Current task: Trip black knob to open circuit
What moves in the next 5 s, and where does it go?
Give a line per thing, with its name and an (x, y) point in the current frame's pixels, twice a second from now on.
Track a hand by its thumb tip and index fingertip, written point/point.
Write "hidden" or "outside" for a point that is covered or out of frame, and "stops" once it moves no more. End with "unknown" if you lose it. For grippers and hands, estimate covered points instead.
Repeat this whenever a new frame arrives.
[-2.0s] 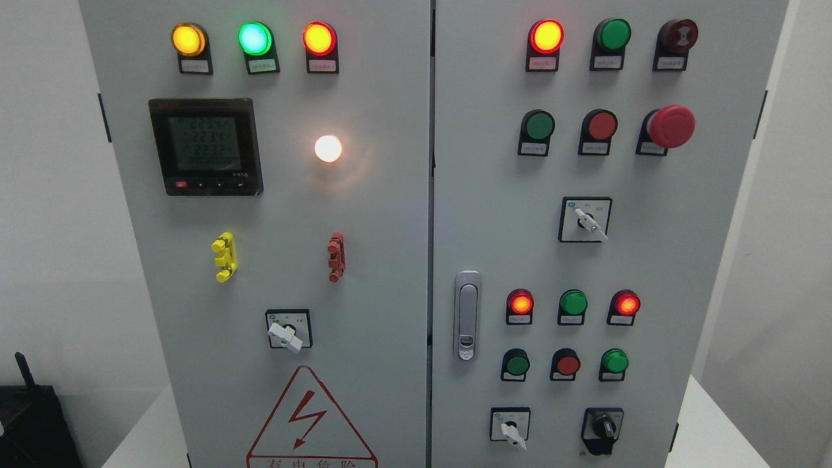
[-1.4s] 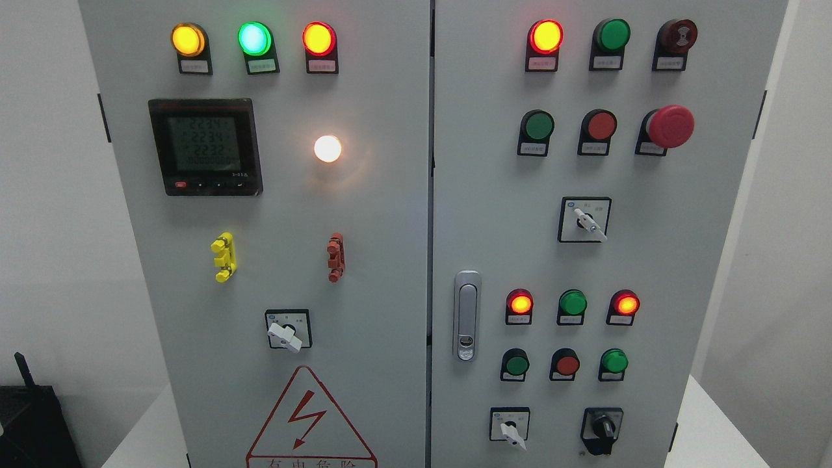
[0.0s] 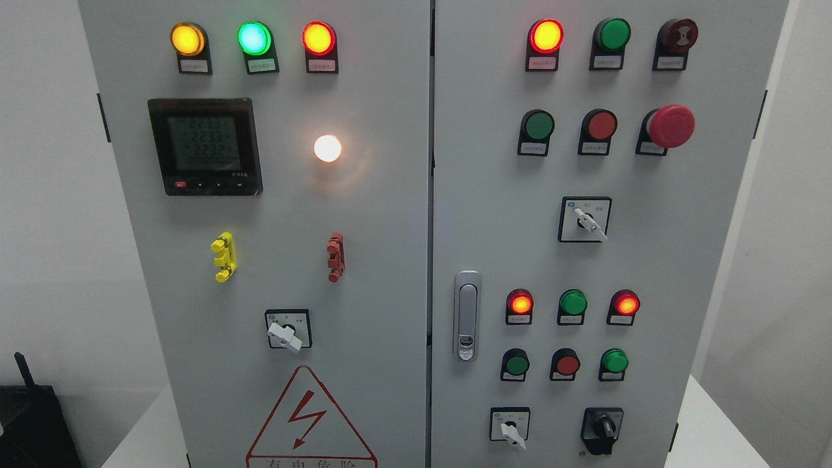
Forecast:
right hand: outside outside (632, 467)/(643, 455) (630, 467)/(642, 451) (624, 467)/(636, 448) (612, 467)/(624, 448) (607, 467)/(619, 447) (605, 467)/(616, 448) stops

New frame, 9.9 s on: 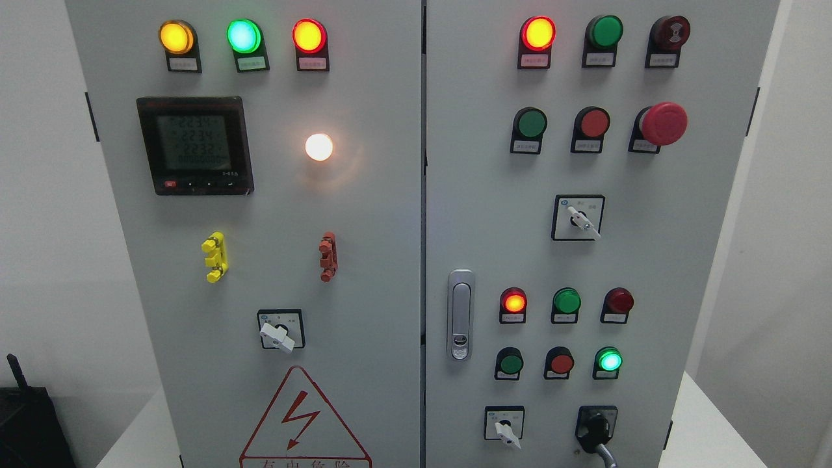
right hand: (588, 467)/(599, 447) (588, 467)/(599, 447) (588, 467)/(599, 447) (588, 467)/(599, 448) (589, 467)/(601, 448) (591, 467)/(603, 448) (596, 467)/(608, 448) (600, 467)/(612, 447) (602, 467)/(613, 447) stops

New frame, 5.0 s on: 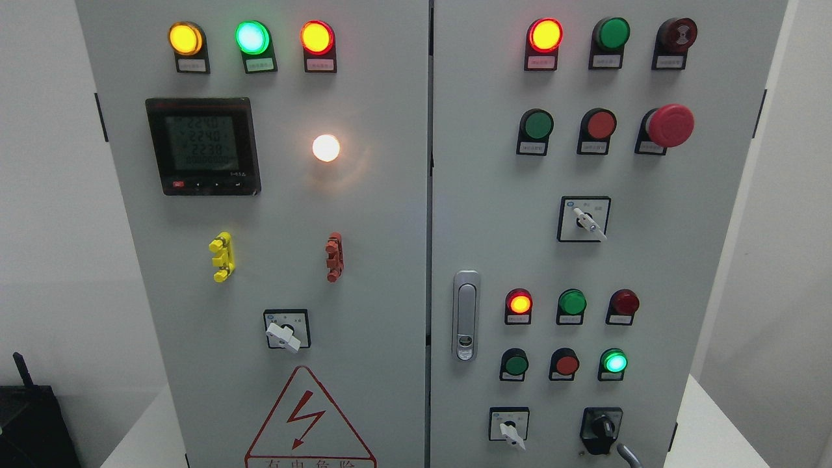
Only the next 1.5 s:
right hand: (608, 467)/(620, 447) (620, 467)/(630, 464) outside outside

